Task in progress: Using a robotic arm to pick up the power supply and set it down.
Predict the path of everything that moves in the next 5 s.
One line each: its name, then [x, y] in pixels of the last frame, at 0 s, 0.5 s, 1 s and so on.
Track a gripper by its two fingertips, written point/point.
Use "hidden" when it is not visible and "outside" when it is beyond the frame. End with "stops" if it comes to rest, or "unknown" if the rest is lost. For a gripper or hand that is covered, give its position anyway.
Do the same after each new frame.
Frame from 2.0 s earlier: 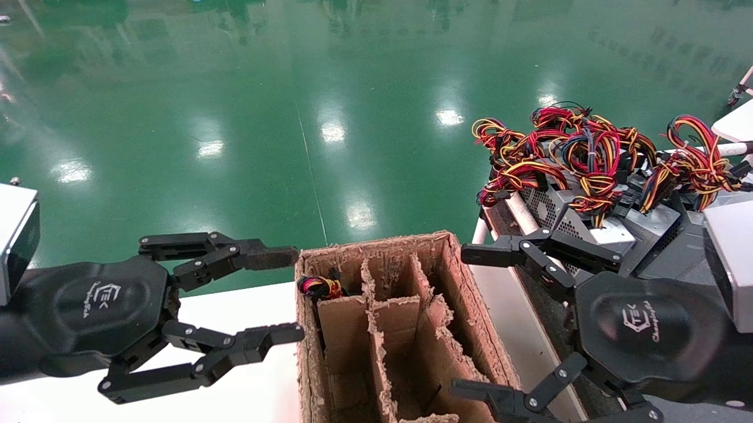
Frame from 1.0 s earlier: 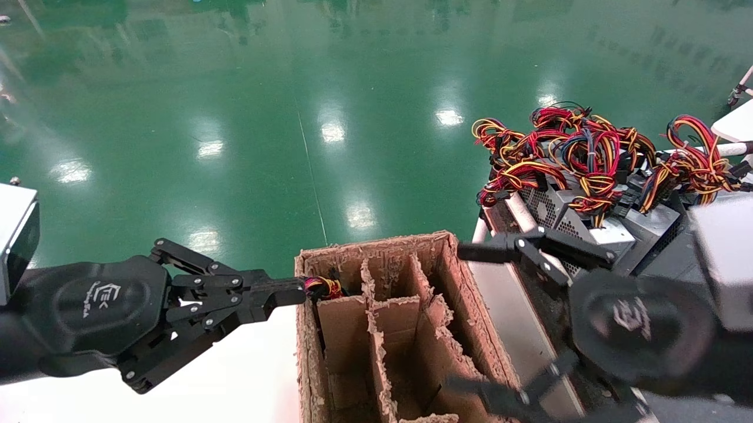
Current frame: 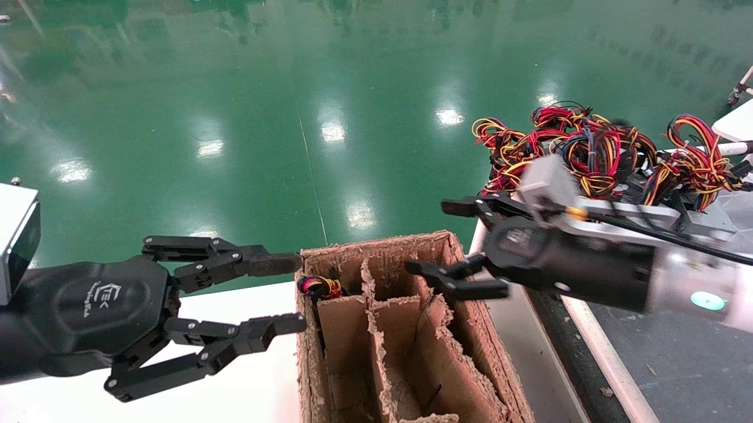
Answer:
grey power supply with colored cables: [338, 320] [338, 320] [338, 320] [337, 320] [337, 320] [337, 317] [339, 315] [344, 279] [384, 202] [513, 145] [611, 196]
robot's left gripper: [305, 308]/[304, 273] [295, 337]/[294, 251] [284, 356]/[284, 239] stops
robot's right gripper: [407, 275]/[432, 227] [354, 281]/[382, 239] [321, 292]/[350, 252] [299, 311]/[327, 270] [297, 304]/[319, 273] [304, 296]/[313, 283] [311, 282]/[316, 275] [319, 222]/[324, 217] [380, 92]/[386, 87] outside [668, 61]/[676, 56]

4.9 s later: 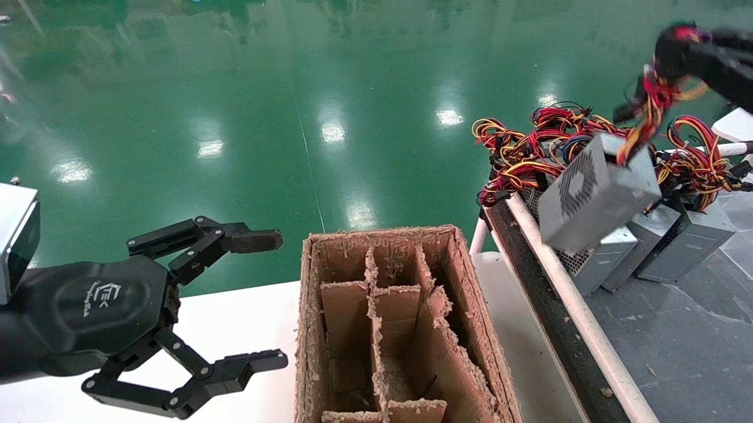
grey power supply with colored cables: [602, 187] [647, 232] [666, 264] [650, 277] [633, 289] stops
robot's right gripper: [651, 50]/[659, 44] [727, 99]/[735, 94] [747, 163]/outside [712, 199]/[720, 195] [702, 193]/[713, 188] [701, 153]/[728, 141] [627, 183]/[664, 157] [557, 228]/[589, 184] [498, 287]/[520, 221] [457, 375]/[465, 273] [452, 397]/[456, 285]

